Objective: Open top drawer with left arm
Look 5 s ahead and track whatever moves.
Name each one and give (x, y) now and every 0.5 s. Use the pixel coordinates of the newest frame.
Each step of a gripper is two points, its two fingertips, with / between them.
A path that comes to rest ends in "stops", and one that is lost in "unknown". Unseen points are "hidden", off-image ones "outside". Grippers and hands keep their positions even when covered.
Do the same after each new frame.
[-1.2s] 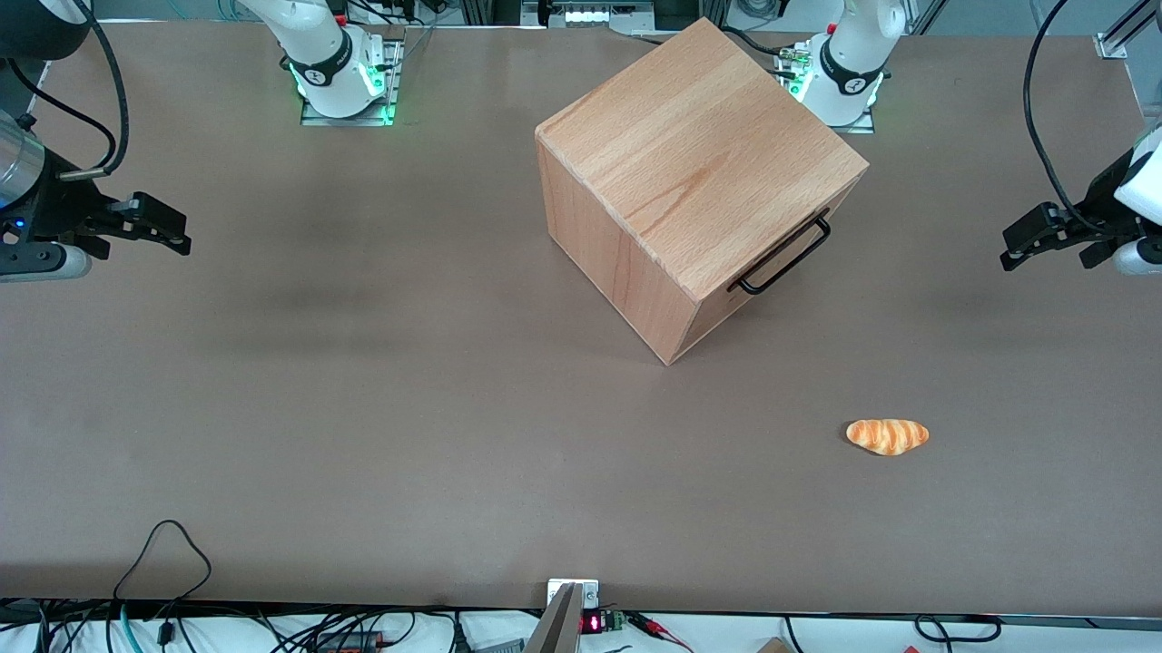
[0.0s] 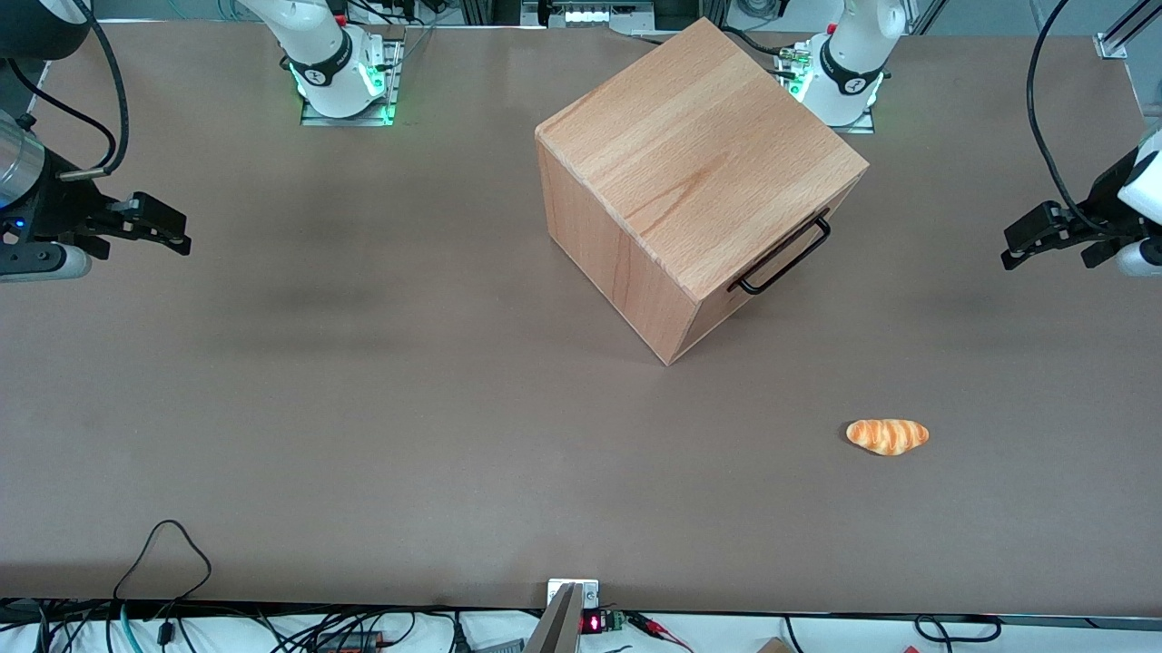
wooden top drawer with black handle: (710, 196) (710, 196) (710, 196) (710, 196) (710, 196) (710, 196) (710, 196) (726, 209) (766, 247) (797, 278) (817, 297)
gripper: (1007, 262)/(1081, 261) (945, 272)/(1013, 284) (837, 268)/(891, 297) (812, 263)/(857, 301) (797, 256)/(837, 296) (791, 254)/(827, 297) (785, 261)/(819, 303) (792, 273)/(828, 313) (829, 307)/(868, 344) (874, 348)/(918, 381) (898, 359)/(946, 392)

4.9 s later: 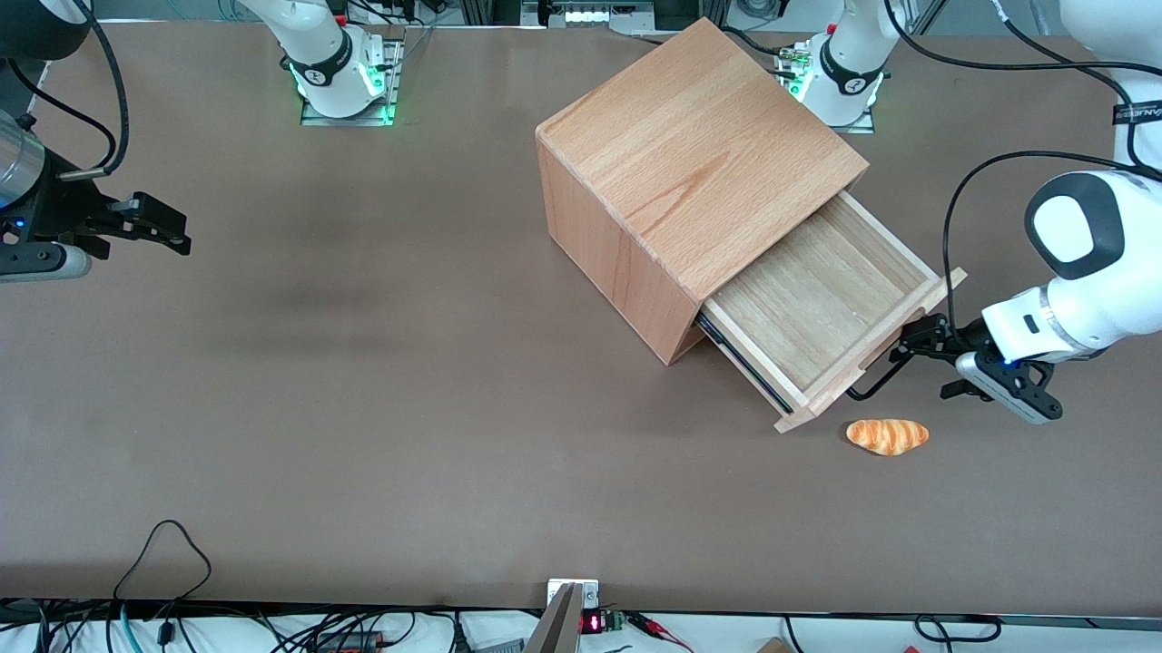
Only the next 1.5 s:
gripper: (893, 358)/(940, 391) (935, 358)/(991, 394) (967, 321)/(1033, 349) (1014, 219)/(1091, 225)

